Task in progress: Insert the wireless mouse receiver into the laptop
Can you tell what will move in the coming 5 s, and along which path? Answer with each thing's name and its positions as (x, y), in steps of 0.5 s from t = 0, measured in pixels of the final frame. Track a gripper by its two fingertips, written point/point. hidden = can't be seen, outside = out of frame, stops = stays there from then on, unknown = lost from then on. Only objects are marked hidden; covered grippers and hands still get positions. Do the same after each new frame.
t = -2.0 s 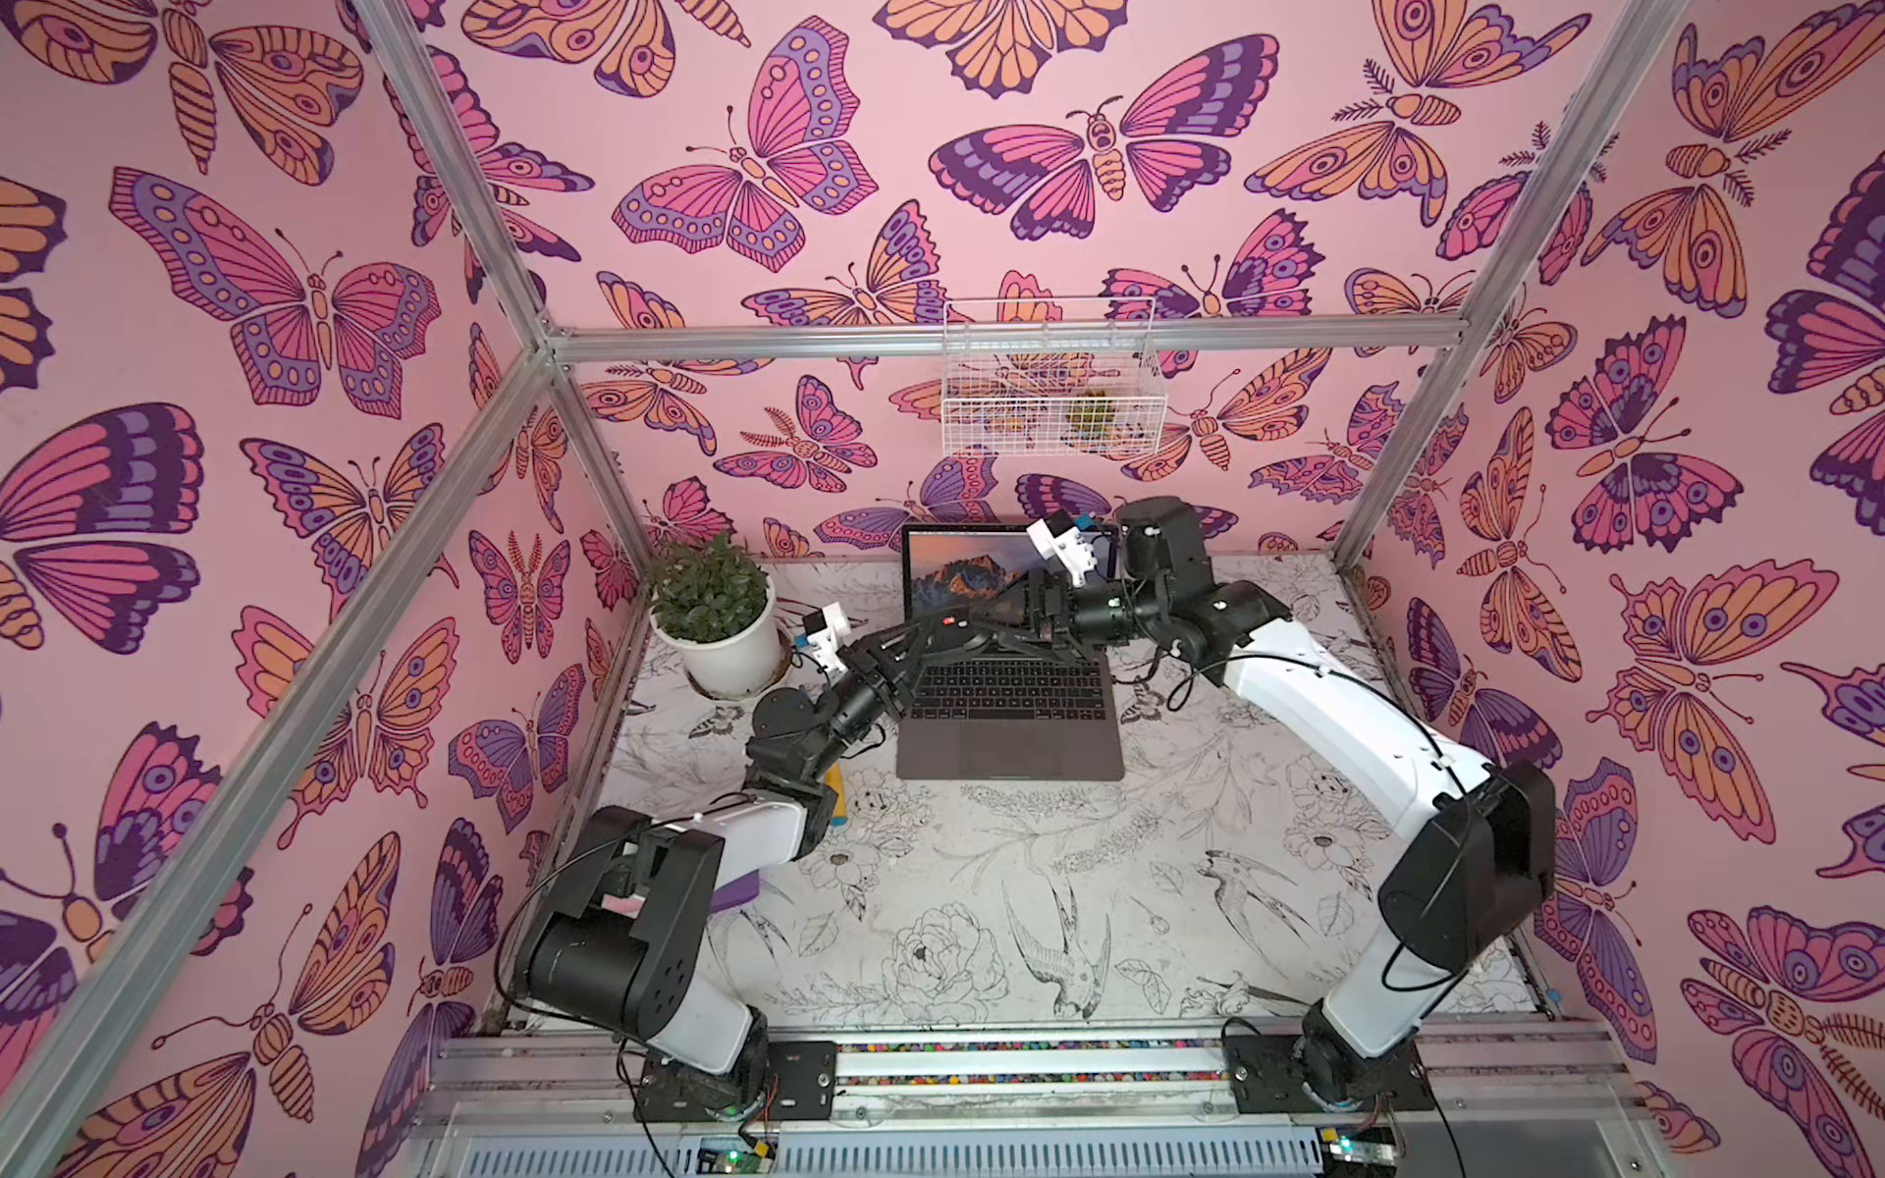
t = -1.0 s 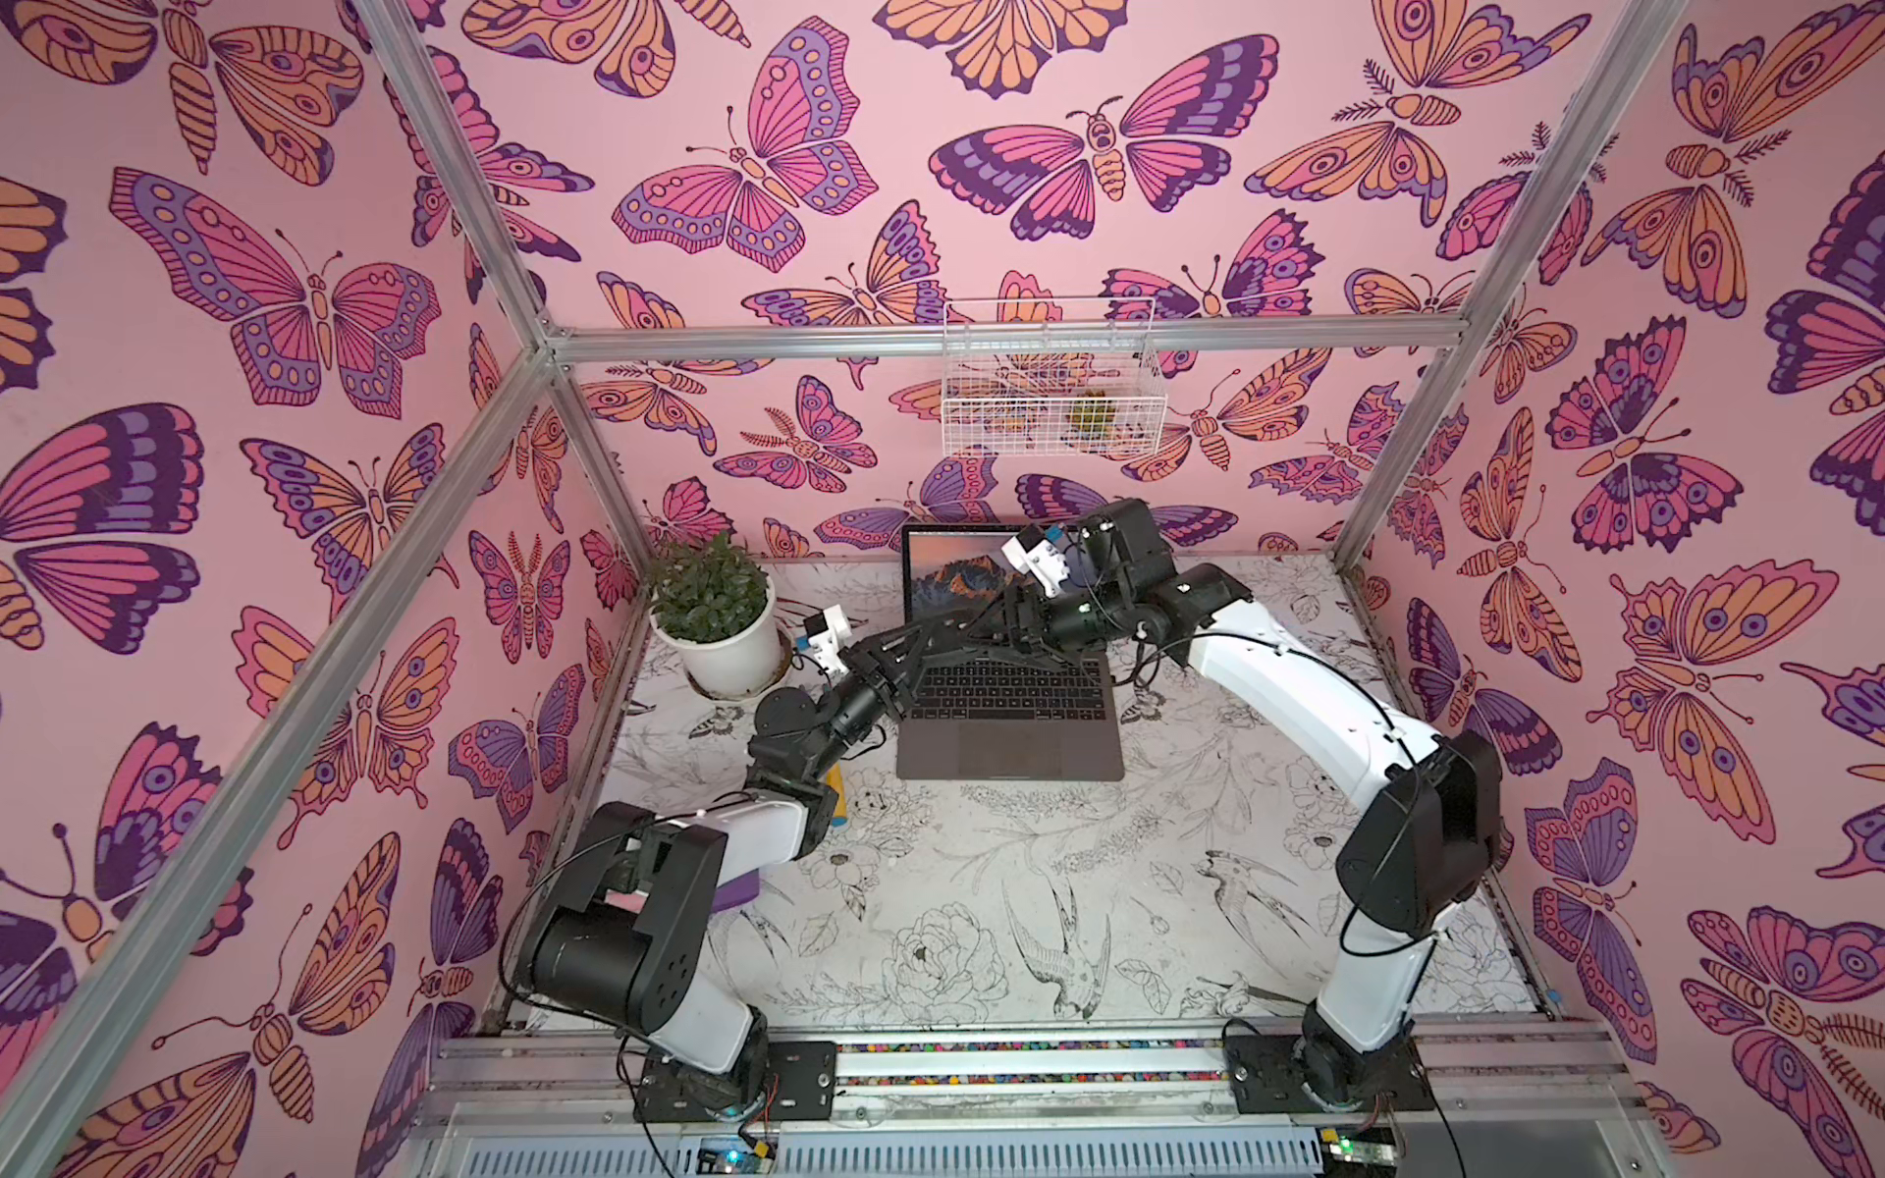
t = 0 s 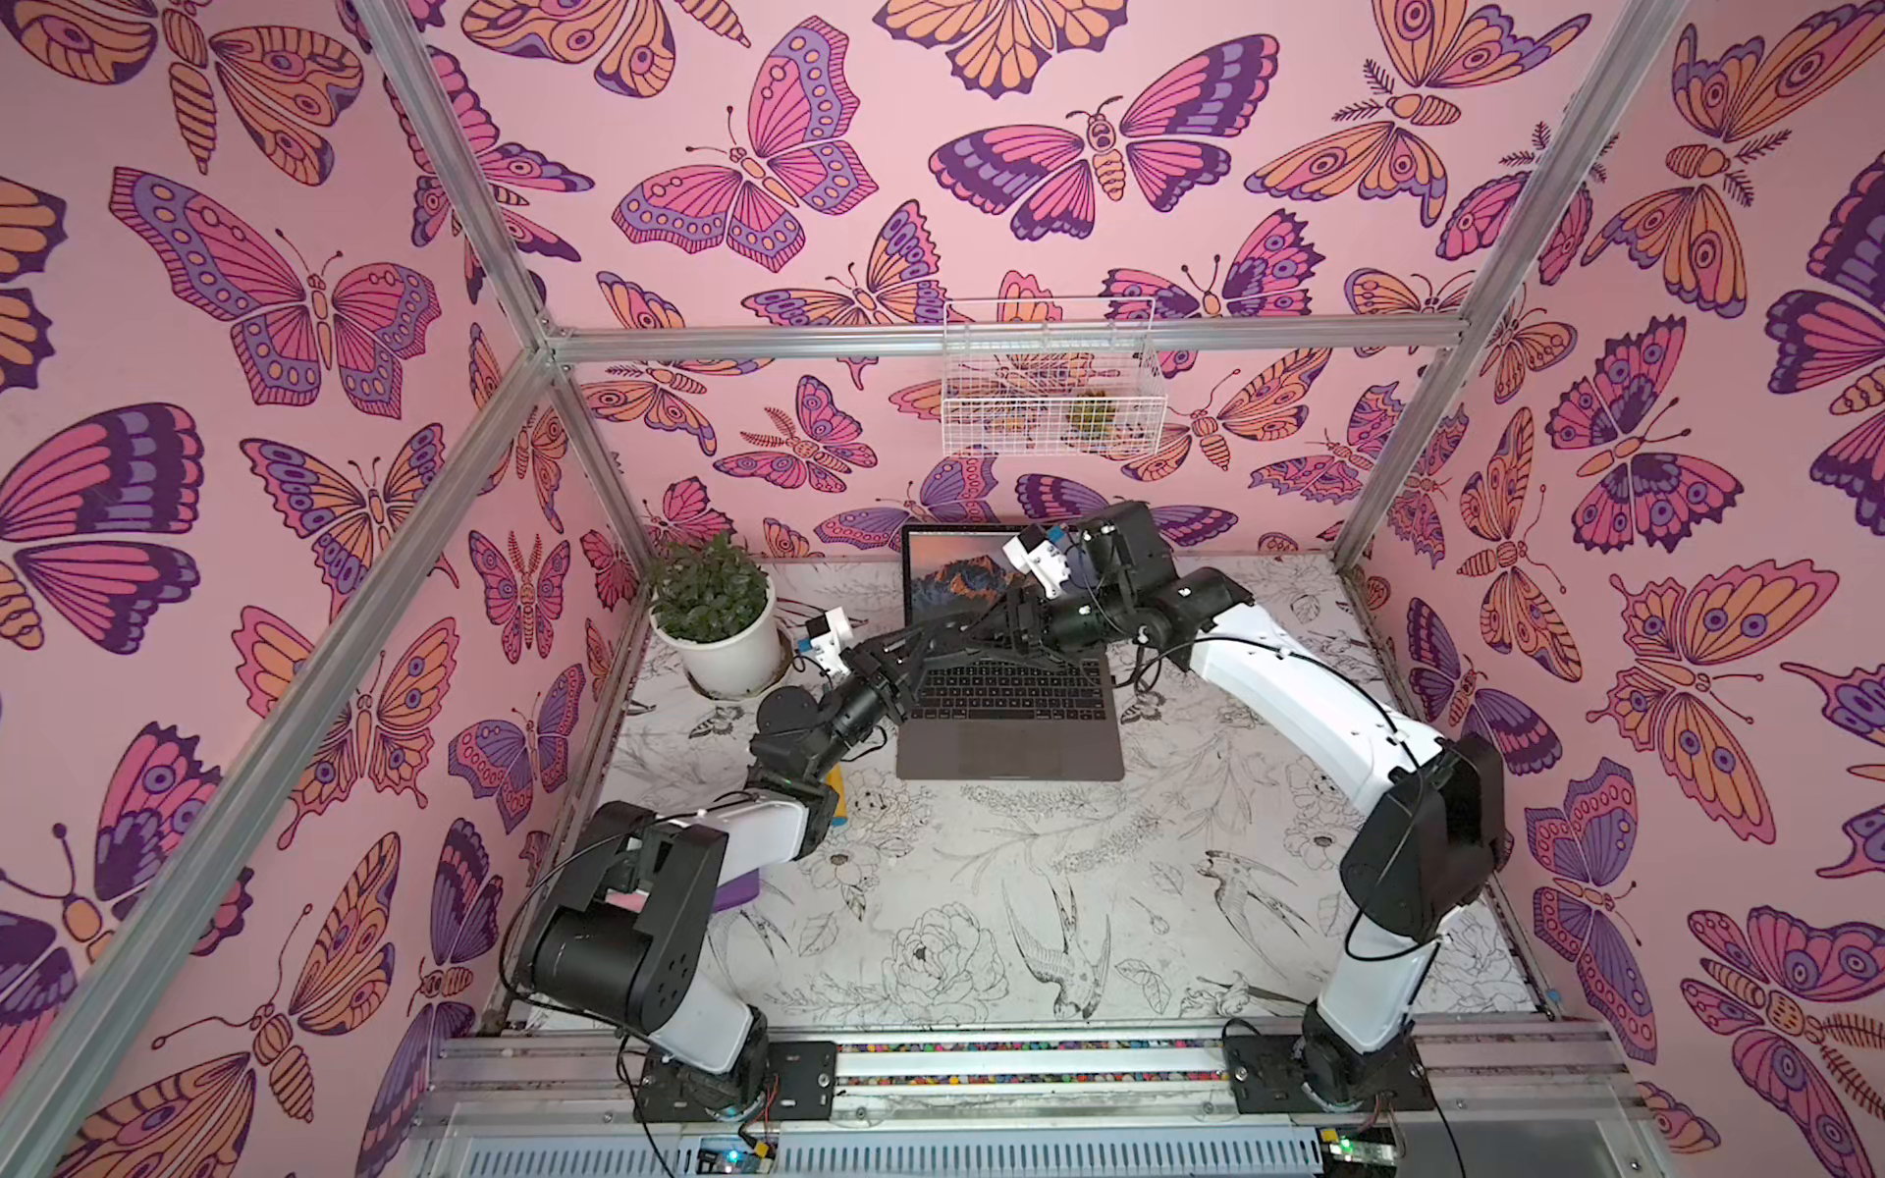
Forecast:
robot's right gripper: (963, 639)/(986, 650) (964, 639)/(987, 649) (951, 642)/(973, 653) (995, 622)/(1025, 638) (994, 616)/(1016, 627) (992, 613)/(1002, 616) (997, 619)/(997, 619) (987, 630)/(987, 630) (985, 635)/(986, 636) (977, 645)/(978, 645) (977, 658)/(977, 658)

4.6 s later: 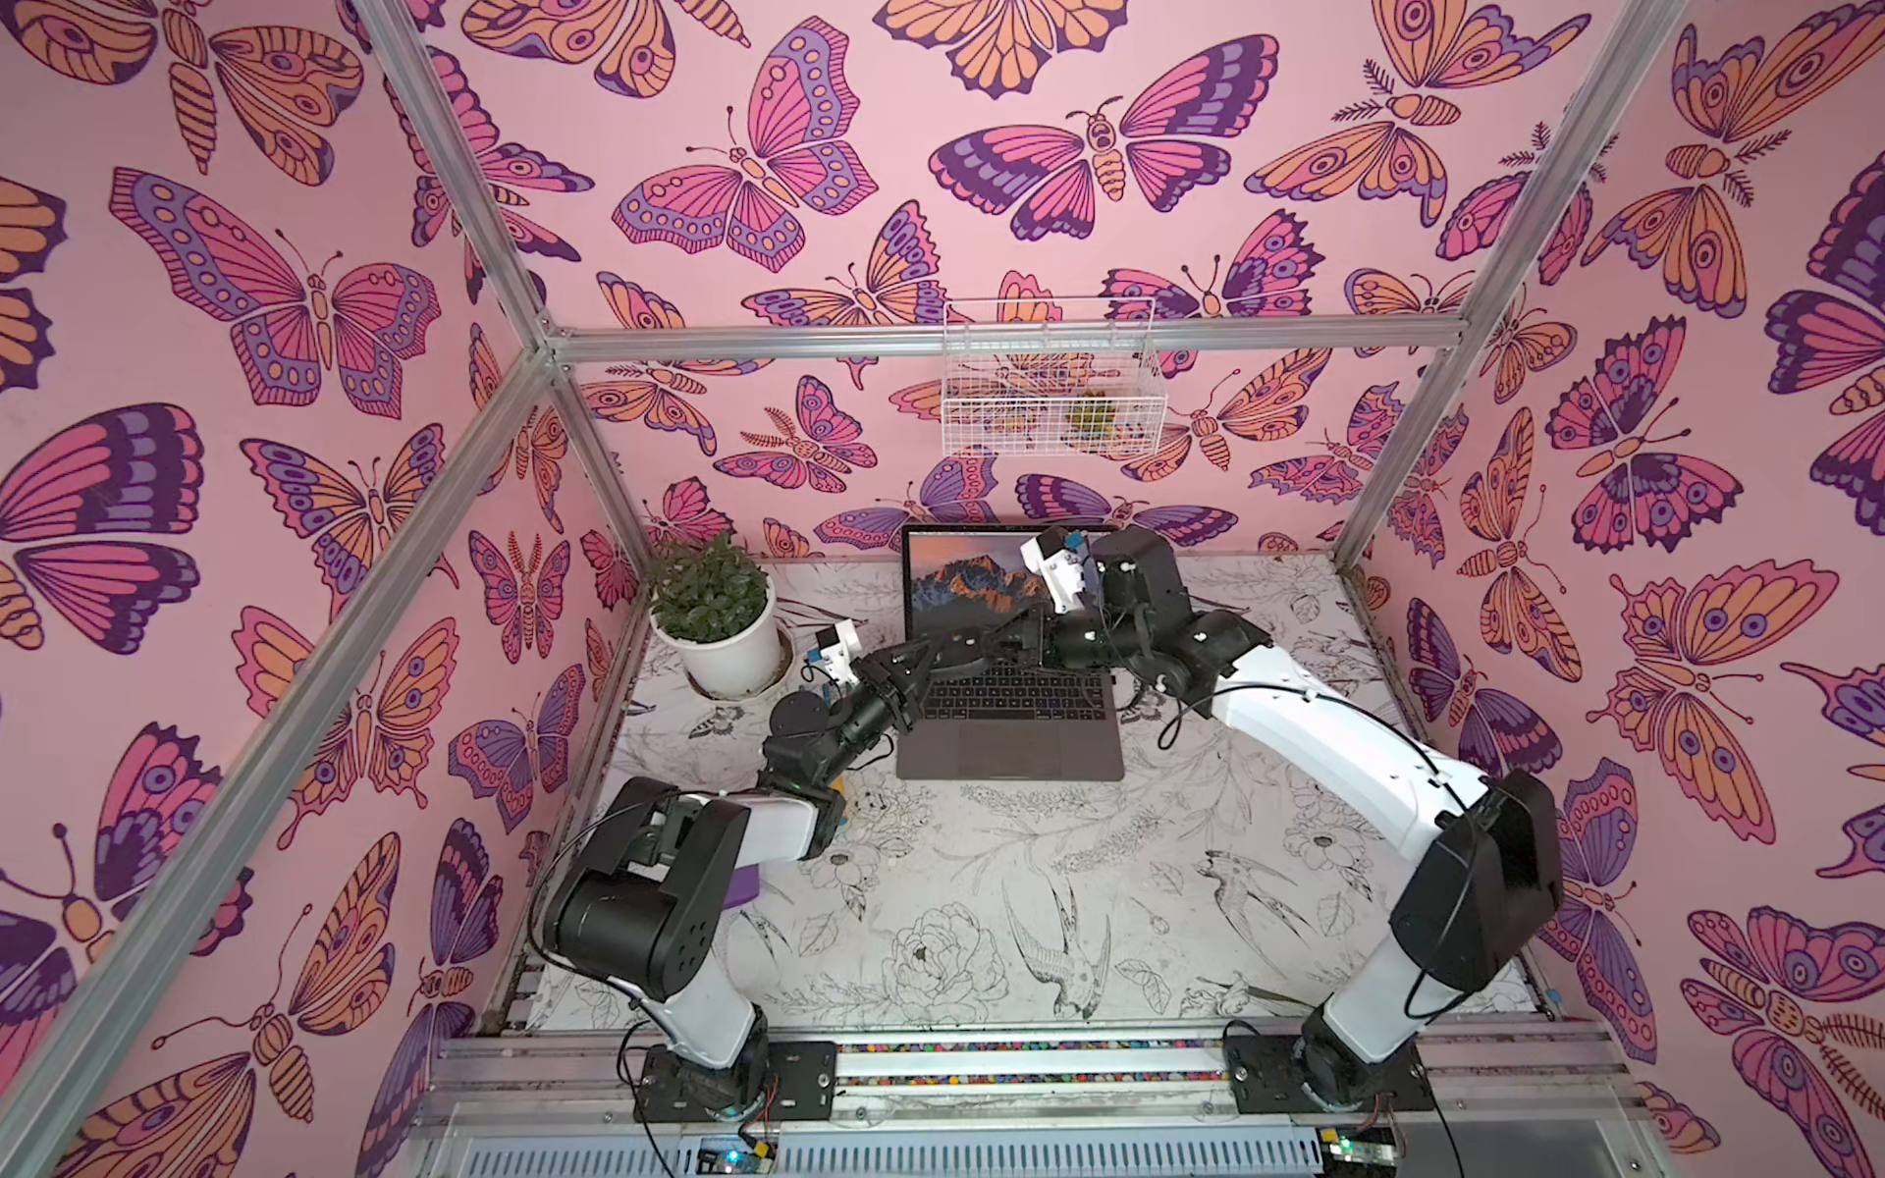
black wireless mouse: (954, 654) (949, 678) (952, 713) (985, 786) (973, 848) (978, 851) (978, 851) (989, 860) (1026, 878) (1070, 877) (1072, 875)
robot's left gripper: (944, 648)/(942, 638) (942, 656)/(939, 647) (939, 711)/(940, 700) (983, 747)/(999, 743) (967, 820)/(983, 827) (978, 816)/(1001, 829) (961, 818)/(1032, 841) (958, 843)/(1028, 834) (1010, 892)/(1075, 878) (1047, 881)/(1107, 868) (969, 850)/(1034, 833)
robot's right gripper: (983, 642)/(983, 642) (973, 661)/(976, 662) (1058, 616)/(1094, 648) (1176, 646)/(1209, 692) (1200, 661)/(1243, 707) (1203, 665)/(1247, 710) (1201, 668)/(1245, 713) (1199, 669)/(1243, 714) (1172, 698)/(1223, 738) (1143, 728)/(1200, 760) (1054, 881)/(1122, 890)

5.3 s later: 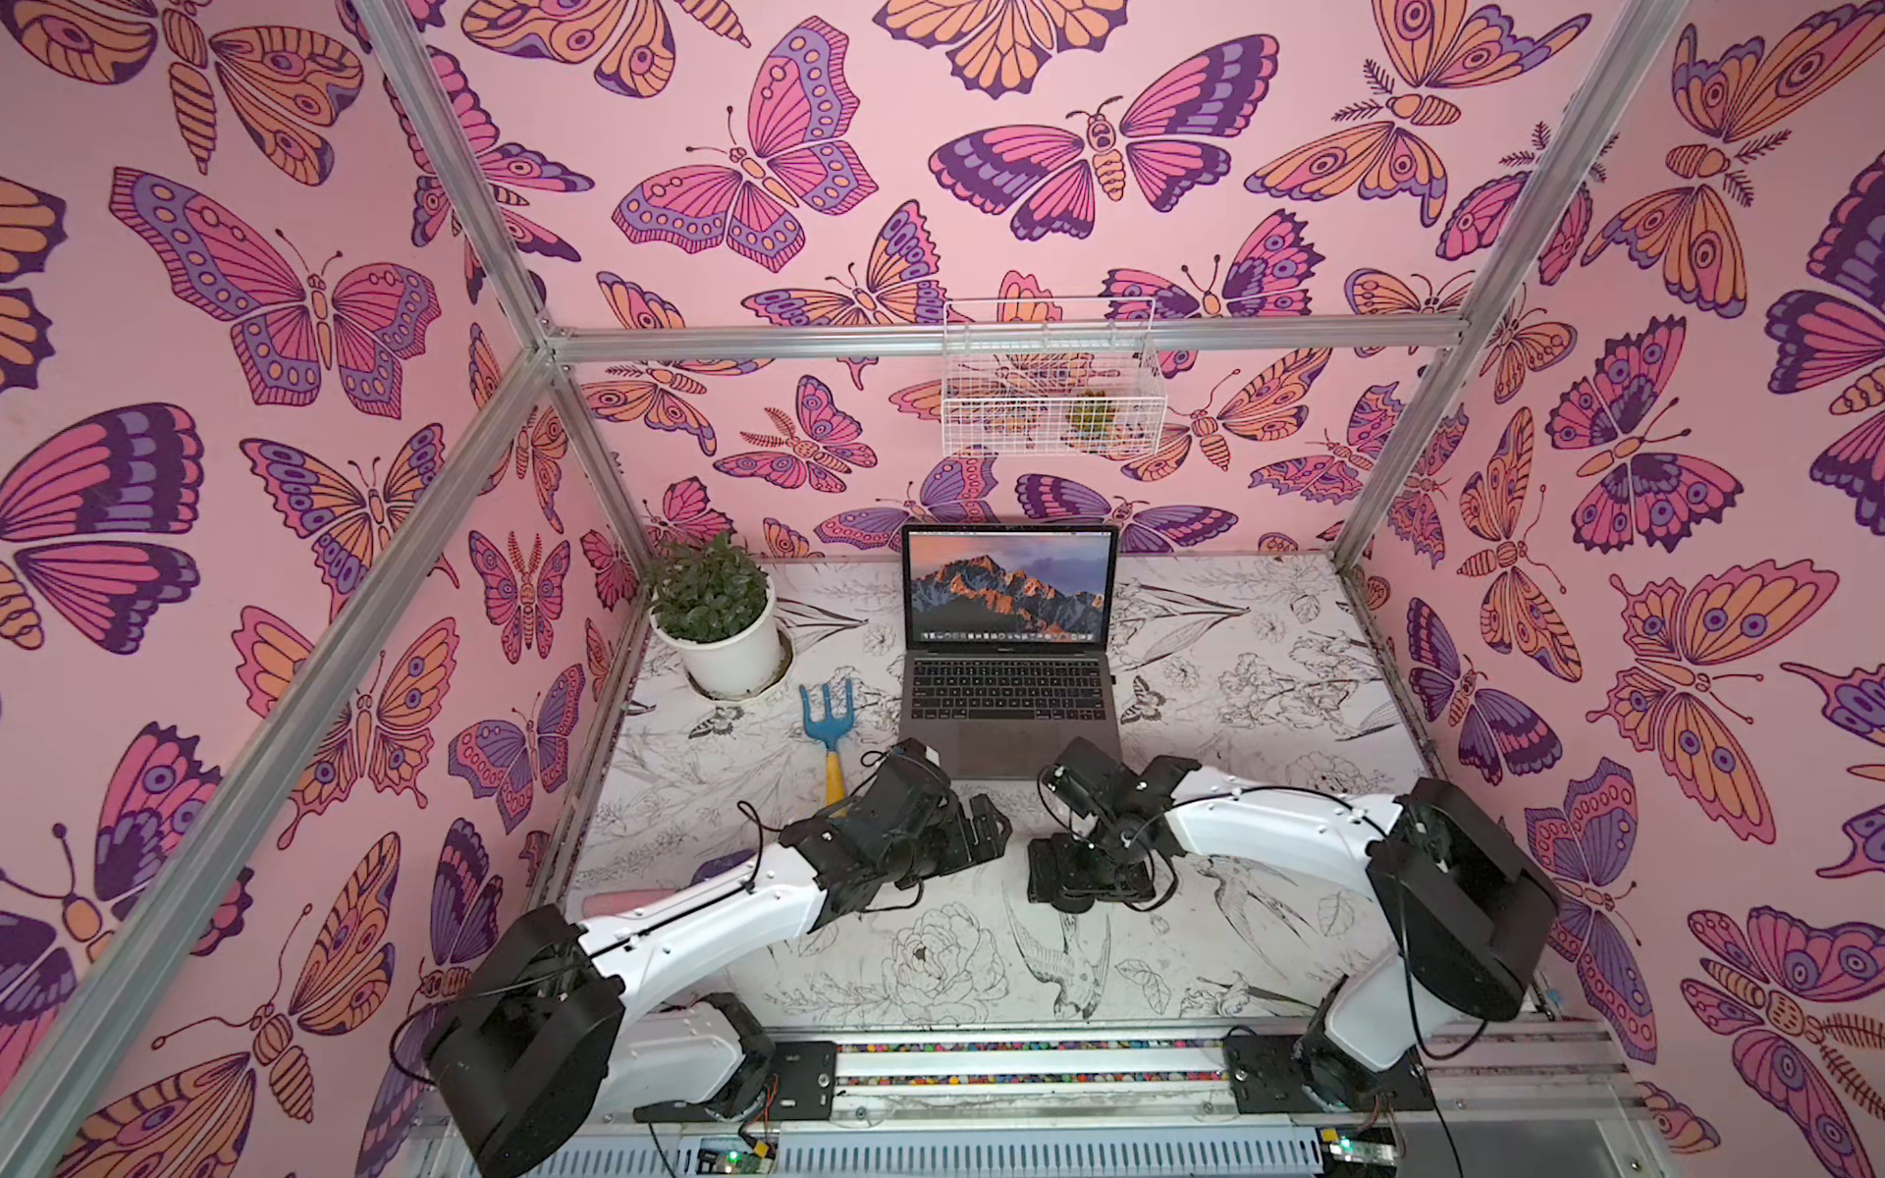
black wireless mouse: (1072, 875) (1062, 872) (1060, 872) (1093, 788) (1216, 698) (1219, 690) (1211, 696) stops
robot's left gripper: (942, 848)/(1007, 825) (919, 846)/(984, 819) (899, 841)/(966, 812) (898, 825)/(959, 787) (899, 826)/(957, 782) (859, 800)/(914, 751) (864, 802)/(922, 761) (899, 809)/(955, 769) (887, 788)/(944, 750) (733, 752)/(807, 719) (696, 781)/(772, 761)
robot's right gripper: (1030, 897)/(1098, 897) (1034, 882)/(1088, 872) (1041, 883)/(1083, 874) (1068, 806)/(1110, 803) (1194, 702)/(1235, 708) (1200, 700)/(1239, 702) (1190, 704)/(1228, 707) (1184, 706)/(1225, 710) (1178, 698)/(1241, 705) (1262, 673)/(1333, 703) (1273, 710)/(1345, 738)

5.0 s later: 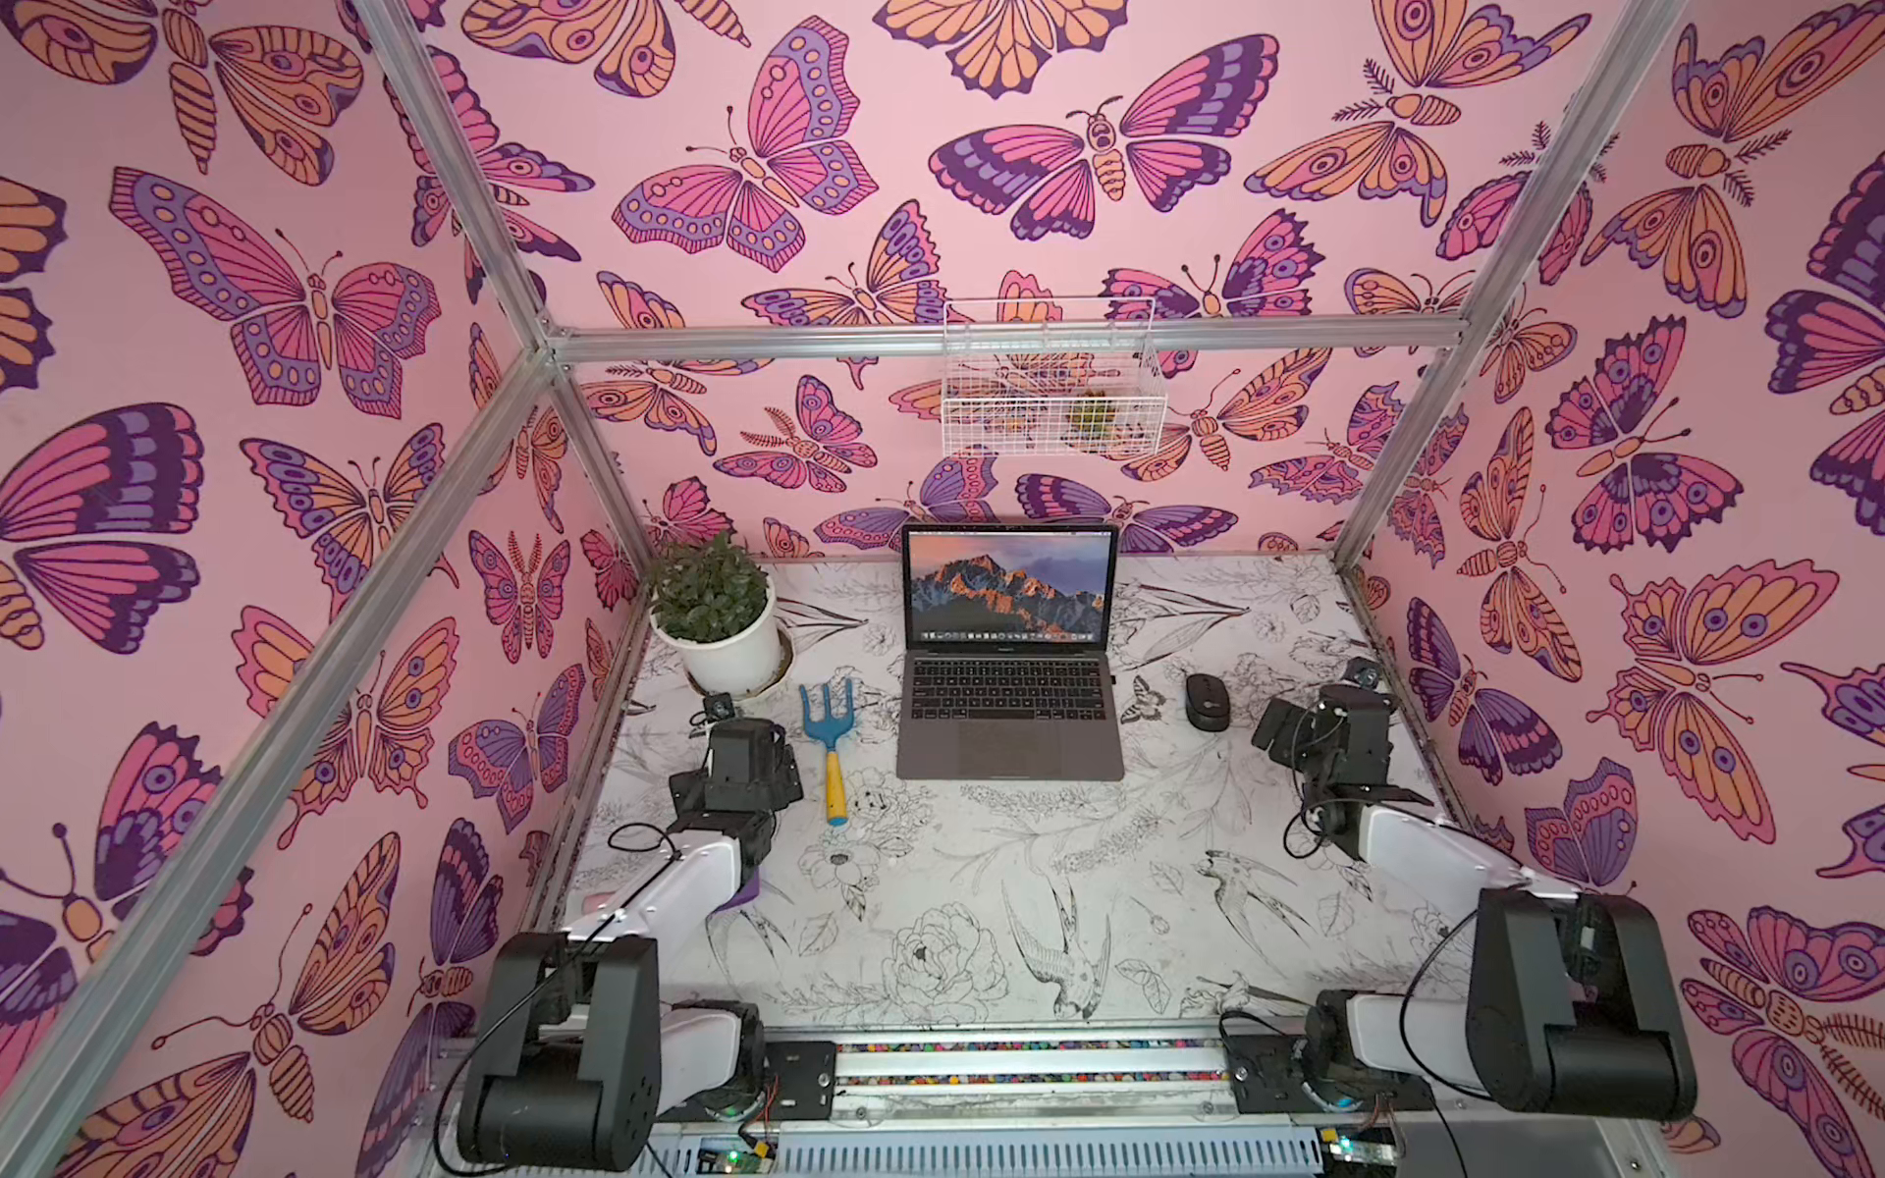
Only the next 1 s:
robot's left gripper: (696, 781)/(772, 761) (731, 747)/(804, 742) (719, 722)/(792, 712)
robot's right gripper: (1273, 710)/(1345, 738) (1240, 710)/(1312, 720) (1230, 708)/(1301, 715)

